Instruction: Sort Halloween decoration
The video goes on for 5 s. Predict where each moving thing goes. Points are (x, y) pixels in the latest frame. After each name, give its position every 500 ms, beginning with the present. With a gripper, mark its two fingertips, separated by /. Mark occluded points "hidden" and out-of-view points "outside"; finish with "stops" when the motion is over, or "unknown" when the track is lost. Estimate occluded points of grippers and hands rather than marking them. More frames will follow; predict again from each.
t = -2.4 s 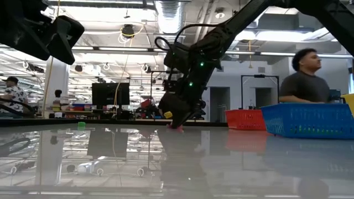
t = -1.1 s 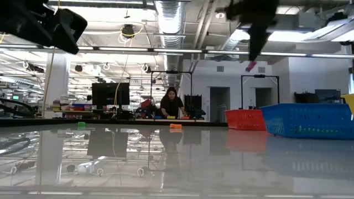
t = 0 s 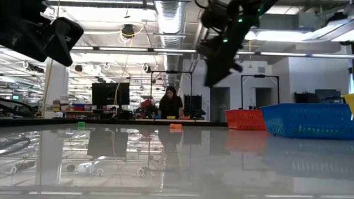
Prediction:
small orange decoration: (176, 126) (176, 126) (176, 126) (171, 126) (201, 96) (260, 70) hidden hidden hidden hidden hidden
robot's left gripper: (69, 62)/(45, 59) (68, 61)/(43, 57) (65, 66)/(40, 63) (66, 66)/(41, 63) (65, 66)/(41, 63) (64, 66)/(39, 63) (68, 61)/(44, 56) (72, 40)/(45, 31) outside outside outside
robot's right gripper: (208, 86)/(212, 87) (171, 114)/(180, 115) (172, 128)/(182, 128) (176, 130)/(177, 130) (203, 97)/(203, 97) (263, 67)/(263, 67) outside outside outside outside outside

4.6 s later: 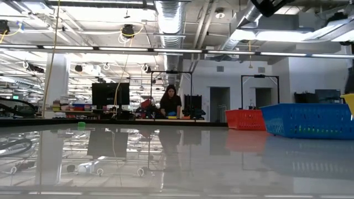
robot's left gripper: outside outside outside outside (109, 41)/(105, 37) (338, 37)/(339, 35) outside outside (152, 83)/(145, 82) (97, 82)/(94, 82) (88, 99)/(90, 99)
robot's right gripper: outside outside outside outside outside outside outside outside outside outside (226, 35)/(230, 36)

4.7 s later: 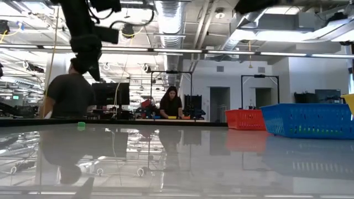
small green decoration: (81, 124) (83, 124) (84, 123) (91, 124) (91, 124) (94, 123) (117, 119) (196, 97) (243, 84) hidden hidden
robot's left gripper: (99, 79)/(98, 79) (77, 110)/(81, 111) (75, 119)/(84, 121) (84, 118)/(93, 119) (88, 121)/(97, 122) (89, 125)/(93, 125) (116, 119)/(117, 119) (194, 73)/(194, 72) (270, 73)/(270, 71) (282, 96)/(287, 90) (247, 84)/(252, 75)
robot's right gripper: (235, 7)/(240, 9) (227, 37)/(230, 38) (227, 37)/(231, 38) (227, 38)/(231, 38) (227, 37)/(231, 38) (227, 37)/(231, 38) (231, 40)/(234, 41) (243, 35)/(243, 37) outside/(245, 2) outside outside

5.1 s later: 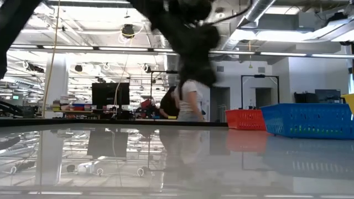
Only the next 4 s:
robot's left gripper: (220, 85)/(224, 79) (129, 49)/(128, 47) (108, 45)/(105, 41) (104, 58)/(101, 54) (103, 57)/(100, 52) (95, 87)/(93, 83) stops
robot's right gripper: outside outside (205, 31)/(205, 31) (234, 56)/(234, 56) (260, 60)/(260, 60) (263, 57)/(263, 59) (265, 72)/(264, 74) (266, 79)/(266, 80) (266, 79)/(266, 81)

